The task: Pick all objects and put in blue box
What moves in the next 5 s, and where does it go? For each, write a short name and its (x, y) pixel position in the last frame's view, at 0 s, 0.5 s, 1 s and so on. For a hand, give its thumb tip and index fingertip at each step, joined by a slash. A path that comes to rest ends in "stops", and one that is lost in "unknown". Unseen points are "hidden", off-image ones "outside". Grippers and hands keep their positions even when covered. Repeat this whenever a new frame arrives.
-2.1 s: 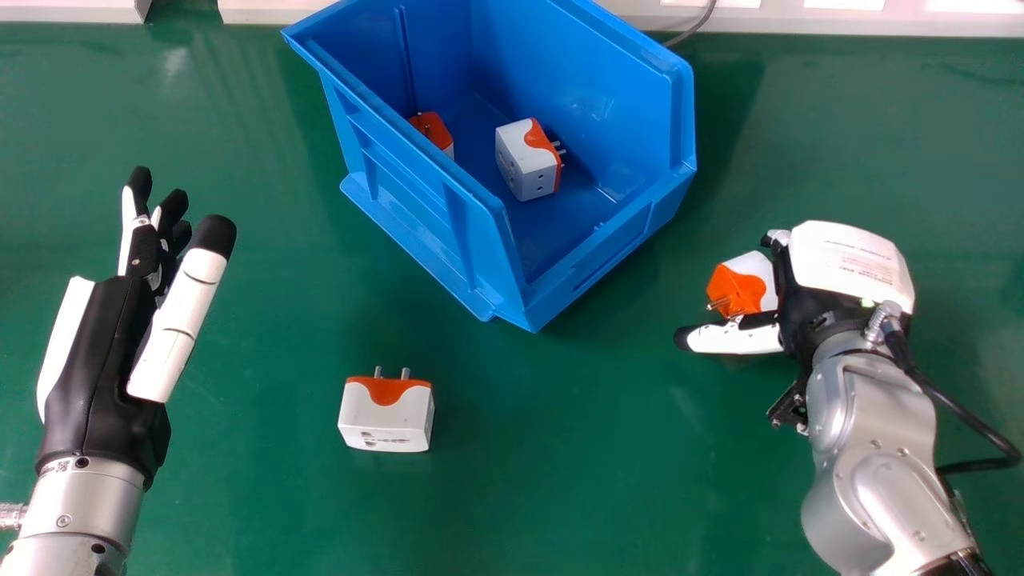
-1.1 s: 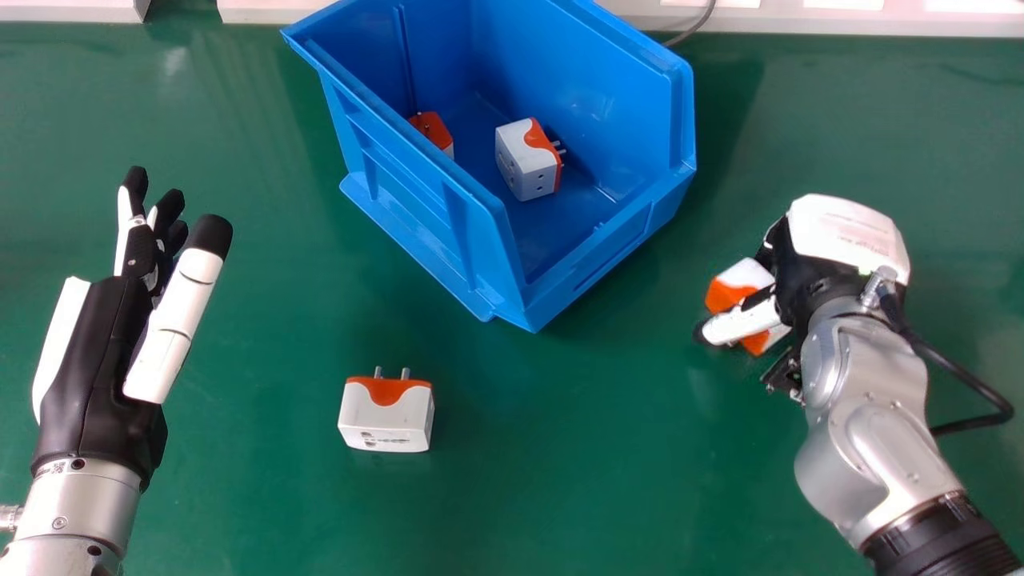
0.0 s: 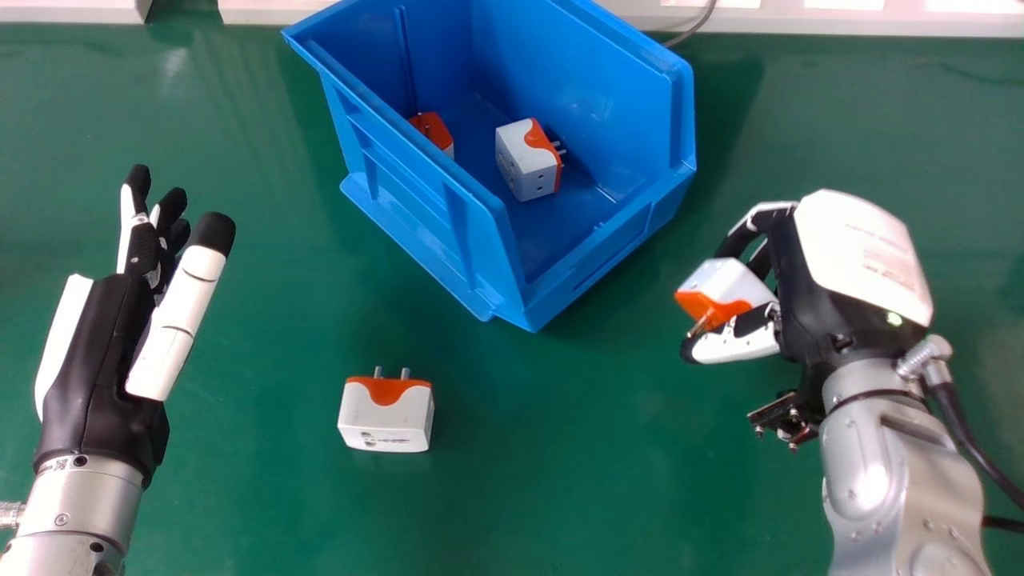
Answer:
white and orange plug adapter: (726, 299) (691, 189) (602, 88) (531, 70) (504, 102) (485, 173) (475, 163) (475, 163) (475, 169) stops
left robot hand: (218, 222)/(139, 170) (218, 218)/(139, 166) (221, 224)/(139, 173) (220, 227)/(139, 176) (221, 224)/(141, 175) (224, 221)/(144, 173) (226, 221)/(146, 171) (216, 222)/(136, 173) (225, 233)/(145, 180) (230, 239)/(148, 186) (232, 243)/(147, 192)
right robot hand: (688, 350)/(718, 261) (645, 248)/(683, 136) (565, 154)/(592, 35) (503, 131)/(523, 25) (481, 128)/(507, 22) (459, 122)/(515, 5) (418, 75)/(520, 0) (485, 170)/(605, 0) (545, 327)/(646, 138) (530, 422)/(593, 224) (464, 474)/(477, 274)

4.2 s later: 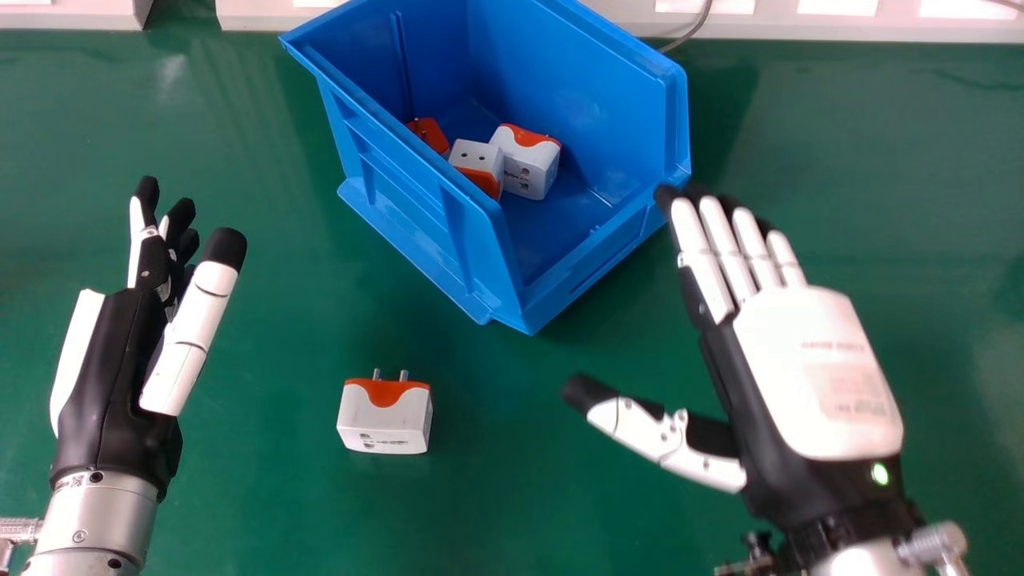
left robot hand: (229, 237)/(149, 182) (230, 241)/(148, 189) (232, 245)/(147, 195) (233, 248)/(145, 200) (231, 245)/(145, 202) (229, 243)/(144, 203) (233, 235)/(148, 191) (237, 229)/(153, 187) (241, 225)/(156, 186) (245, 224)/(157, 187) (245, 217)/(156, 180)
right robot hand: (570, 390)/(662, 194) (503, 442)/(546, 244) (437, 494)/(430, 294) (380, 530)/(339, 335) (362, 501)/(345, 337) (344, 472)/(350, 339) (350, 464)/(369, 346) (361, 468)/(367, 352) (370, 472)/(363, 355) (374, 470)/(360, 354) (368, 463)/(356, 352)

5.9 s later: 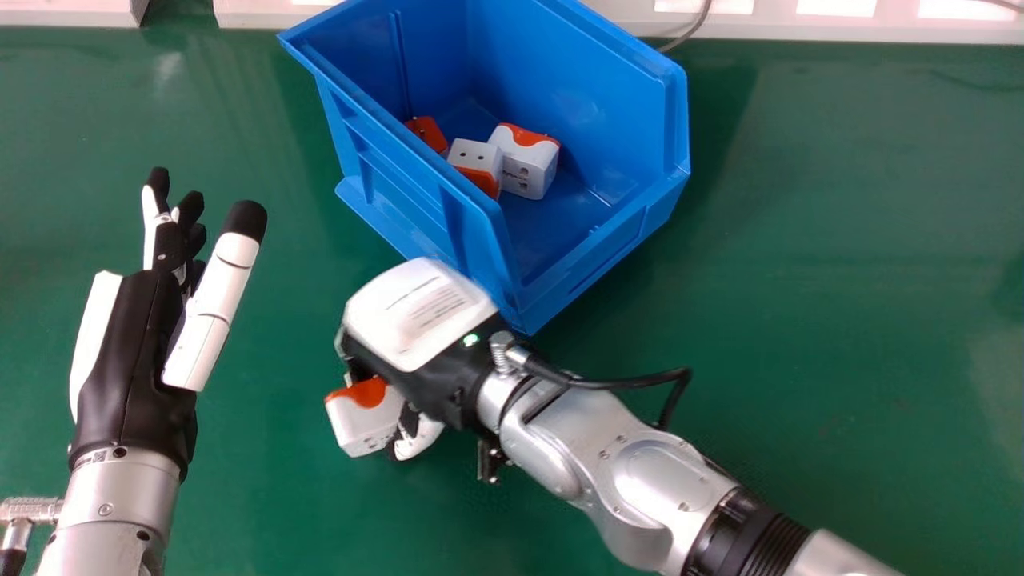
white and orange plug adapter: (371, 411) (378, 410) (421, 432) (506, 412) (597, 325) (637, 209) (613, 169) (573, 147) (533, 126) (492, 111) (459, 102)
right robot hand: (394, 451)/(350, 371) (397, 450)/(357, 370) (435, 480)/(406, 391) (507, 469)/(496, 367) (588, 386)/(592, 279) (623, 271)/(635, 164) (603, 230)/(612, 126) (568, 207)/(572, 107) (533, 184)/(533, 89) (483, 150)/(523, 54) (451, 128)/(534, 25)

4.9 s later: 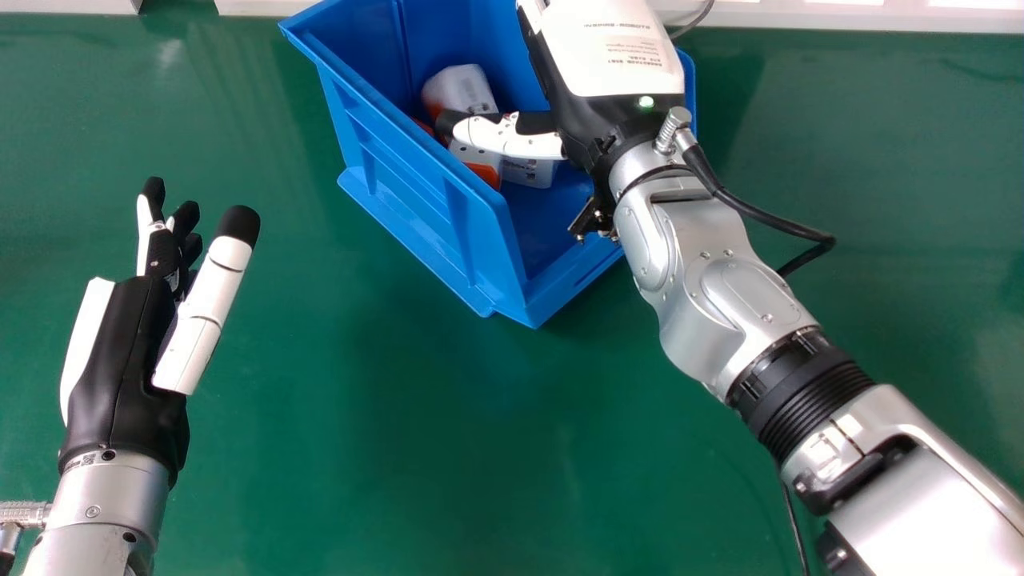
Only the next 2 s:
white and orange plug adapter: (459, 101) (458, 108) (456, 115) (453, 123) (455, 125)
right robot hand: (440, 122)/(522, 22) (496, 155)/(581, 34) (552, 189)/(641, 46) (739, 274)/(854, 160) (841, 272)/(909, 213)

